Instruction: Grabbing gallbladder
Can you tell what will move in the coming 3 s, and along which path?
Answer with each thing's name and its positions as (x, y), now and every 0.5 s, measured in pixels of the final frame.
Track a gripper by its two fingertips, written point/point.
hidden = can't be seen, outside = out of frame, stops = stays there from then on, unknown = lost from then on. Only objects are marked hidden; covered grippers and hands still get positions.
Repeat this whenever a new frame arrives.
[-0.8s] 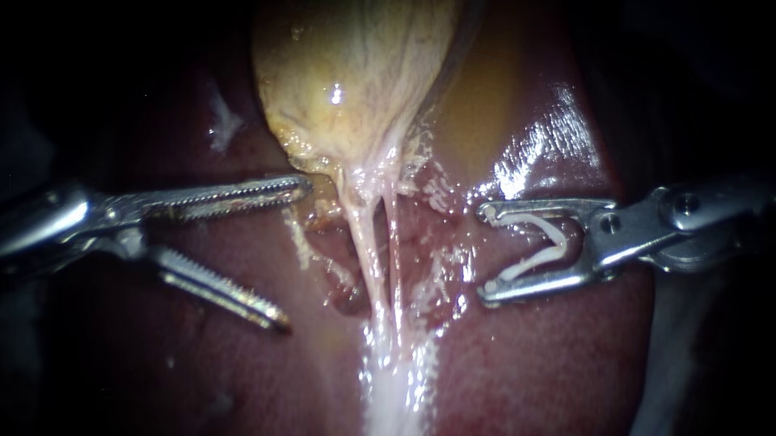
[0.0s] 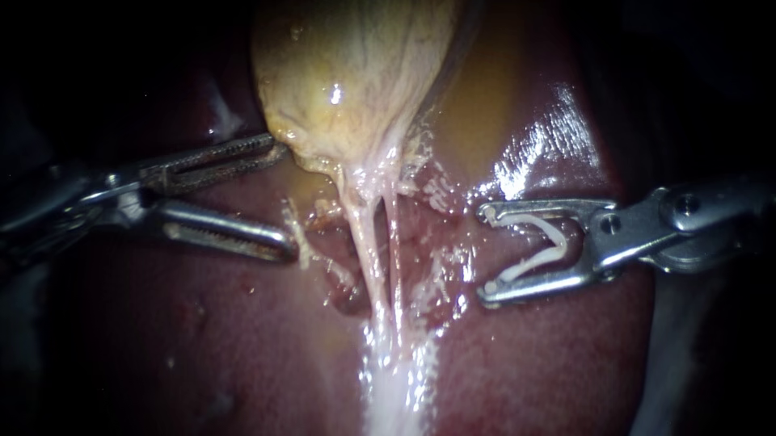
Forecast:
yellow gallbladder: (356, 78) (358, 76) (361, 75) (361, 75) (354, 75) (347, 75) (339, 75)
left gripper: (285, 144)/(295, 252) (313, 137)/(337, 214) (333, 137)/(369, 185) (366, 166)/(372, 174) (346, 162)/(352, 170) (326, 159)/(332, 166) (306, 155)/(312, 161)

